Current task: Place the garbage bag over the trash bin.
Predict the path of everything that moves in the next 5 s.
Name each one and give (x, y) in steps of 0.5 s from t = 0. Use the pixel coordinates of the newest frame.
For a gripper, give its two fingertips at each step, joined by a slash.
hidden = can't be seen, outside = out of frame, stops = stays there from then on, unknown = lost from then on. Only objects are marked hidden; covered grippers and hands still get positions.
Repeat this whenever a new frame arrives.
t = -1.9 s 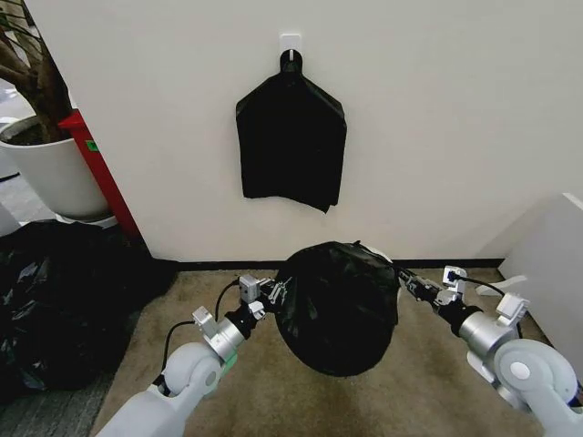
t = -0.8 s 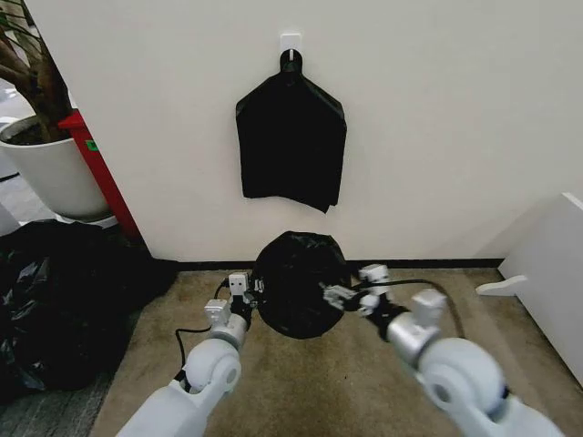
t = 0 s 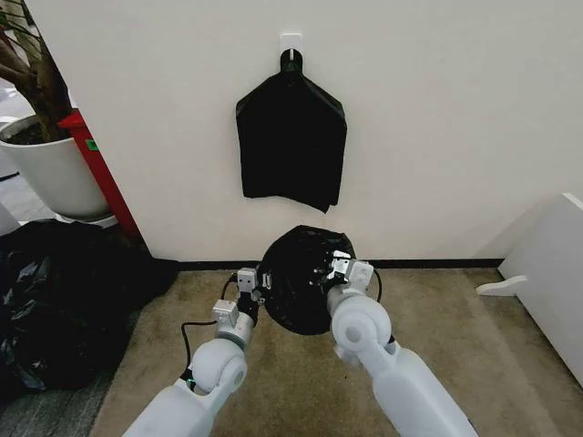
black garbage bag: (308, 280) (320, 284) (324, 282) (324, 280) (320, 276) (322, 276) (333, 279) (338, 282) (339, 283) (340, 285) (343, 288)
white trash bin: (309, 282) (320, 286) (324, 284) (324, 281) (320, 278) (322, 277) (333, 280) (338, 283) (339, 284) (340, 286) (343, 289)
robot's left gripper: (268, 261)/(269, 261) (279, 263)/(280, 263) (279, 260)/(280, 260) (282, 257)/(283, 257) (278, 254)/(279, 255) (277, 253)/(278, 253) (286, 256)/(287, 256) (285, 255)/(286, 256) (294, 256)/(295, 256) (292, 256)/(293, 256) (299, 260)/(299, 260)
robot's right gripper: (318, 266)/(318, 266) (324, 267)/(324, 266) (317, 271)/(317, 270) (319, 269)/(319, 269) (313, 284)/(313, 284) (314, 260)/(314, 260) (317, 261)/(316, 261) (314, 266)/(314, 266) (330, 266)/(330, 266) (322, 262)/(322, 262) (332, 260)/(332, 260)

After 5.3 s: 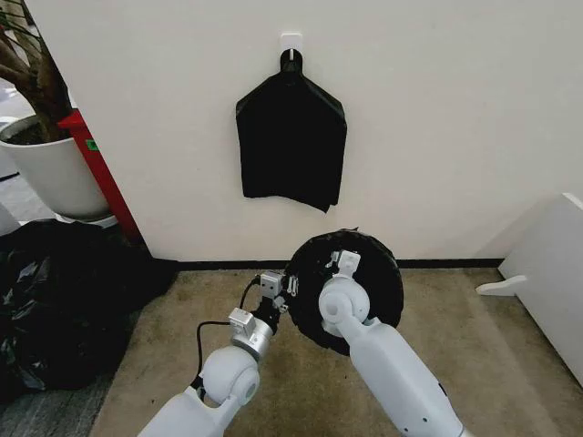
black garbage bag: (344, 290) (345, 284) (345, 284) (348, 283) (347, 280) (339, 275) (320, 274) (301, 282) (307, 298) (309, 300) (306, 294)
white trash bin: (344, 291) (345, 285) (345, 285) (348, 284) (347, 281) (339, 275) (320, 275) (302, 283) (311, 300) (321, 305) (322, 303)
robot's left gripper: (298, 261)/(299, 261) (302, 262)/(303, 262) (299, 255)/(300, 255) (301, 253)/(302, 253) (299, 254)/(300, 254) (293, 248)/(294, 248) (269, 253)/(270, 253) (260, 274)/(261, 274) (262, 282)/(263, 282) (278, 296)/(278, 295) (278, 295)/(278, 295)
robot's right gripper: (327, 259)/(327, 259) (323, 259)/(323, 259) (325, 274)/(325, 274) (341, 262)/(341, 262) (332, 262)/(332, 262) (326, 261)/(326, 261) (322, 249)/(322, 249) (406, 237)/(406, 237) (419, 263)/(411, 263) (401, 305)/(389, 299) (369, 312)/(347, 312)

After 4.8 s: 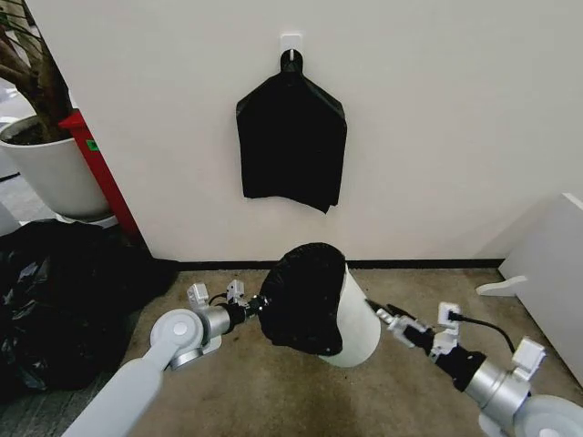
black garbage bag: (304, 300) (307, 291) (307, 289) (307, 287) (310, 287) (313, 288) (317, 289) (322, 293) (325, 294) stops
white trash bin: (321, 308) (323, 300) (323, 297) (323, 295) (321, 294) (320, 292) (326, 291) (333, 294) (337, 295) stops
robot's left gripper: (276, 299)/(276, 299) (278, 295)/(279, 295) (278, 294)/(279, 293) (278, 291)/(279, 290) (281, 289)/(282, 288) (279, 287)/(279, 287) (282, 278)/(282, 277) (287, 275)/(287, 275) (291, 275)/(291, 275) stops
robot's right gripper: (386, 303)/(370, 300) (362, 310)/(336, 311) (369, 310)/(342, 308) (370, 318)/(343, 316) (391, 326)/(364, 321) (387, 317)/(358, 314) (400, 268)/(373, 259) (380, 262)/(365, 252) (384, 263)/(374, 252) (374, 261)/(367, 254) (372, 258)/(372, 258)

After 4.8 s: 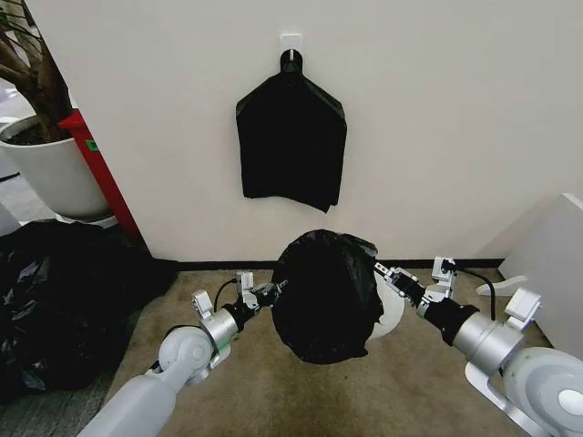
black garbage bag: (328, 296) (332, 297) (331, 295) (316, 285) (313, 280) (320, 280) (332, 281) (343, 283) (350, 285) (352, 285) (336, 278)
white trash bin: (339, 296) (341, 297) (341, 295) (320, 286) (314, 281) (320, 281) (332, 282) (343, 284) (350, 285) (352, 285) (337, 278)
robot's left gripper: (291, 275)/(292, 275) (293, 275)/(293, 275) (292, 273)/(293, 273) (278, 267)/(278, 267) (273, 259)/(274, 259) (279, 256)/(279, 256) (288, 258)/(288, 258) (297, 257)/(298, 257) (302, 257)/(303, 257) (305, 256)/(305, 256) (297, 255)/(298, 255)
robot's right gripper: (370, 259)/(368, 257) (378, 260)/(378, 260) (382, 261)/(376, 257) (412, 242)/(392, 233) (332, 250)/(301, 259) (325, 269)/(313, 267) (318, 267)/(318, 267) (336, 268)/(336, 268) (345, 270)/(345, 270) (345, 272)/(345, 272) (330, 270)/(330, 270)

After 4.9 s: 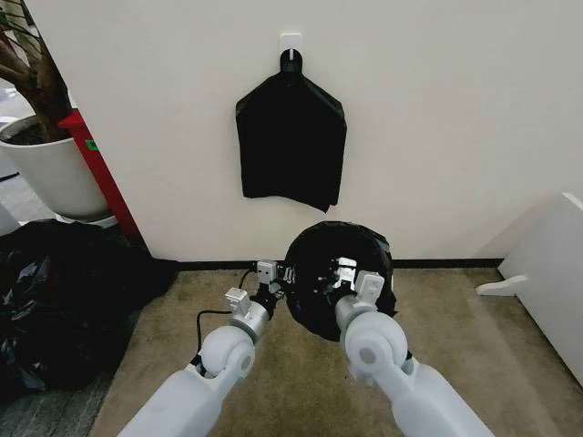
black garbage bag: (340, 280) (322, 269) (314, 265) (313, 264) (314, 263) (315, 263) (316, 264) (318, 264) (320, 264) (313, 300) (328, 316)
white trash bin: (341, 280) (323, 269) (317, 265) (318, 264) (319, 263) (321, 264) (323, 265) (323, 264) (324, 265) (314, 300) (326, 318)
robot's left gripper: (299, 255)/(300, 255) (291, 256)/(292, 256) (277, 263)/(277, 262) (276, 261)/(277, 261) (278, 258)/(278, 258) (278, 258)/(279, 258) (279, 260)/(279, 260) (281, 258)/(281, 258) (282, 258)/(283, 257) (275, 288)/(276, 288) (286, 301)/(287, 301)
robot's right gripper: (334, 270)/(334, 270) (310, 260)/(310, 260) (346, 233)/(330, 230) (377, 261)/(355, 246) (383, 275)/(360, 261) (383, 269)/(361, 254) (386, 266)/(365, 250) (391, 274)/(372, 257) (393, 276)/(373, 260) (415, 270)/(398, 250) (424, 267)/(406, 247)

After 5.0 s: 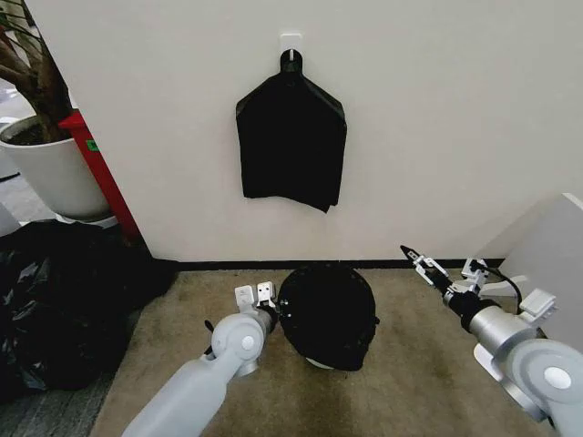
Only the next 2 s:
black garbage bag: (328, 316) (330, 320) (340, 317) stops
white trash bin: (326, 318) (328, 322) (338, 322) stops
robot's left gripper: (286, 301)/(287, 301) (290, 311)/(291, 311) (290, 298)/(307, 296) (271, 283)/(301, 279) (209, 255)/(244, 267)
robot's right gripper: (424, 267)/(406, 247) (421, 267)/(403, 247) (410, 263)/(392, 244) (415, 258)/(395, 241) (434, 277)/(395, 278)

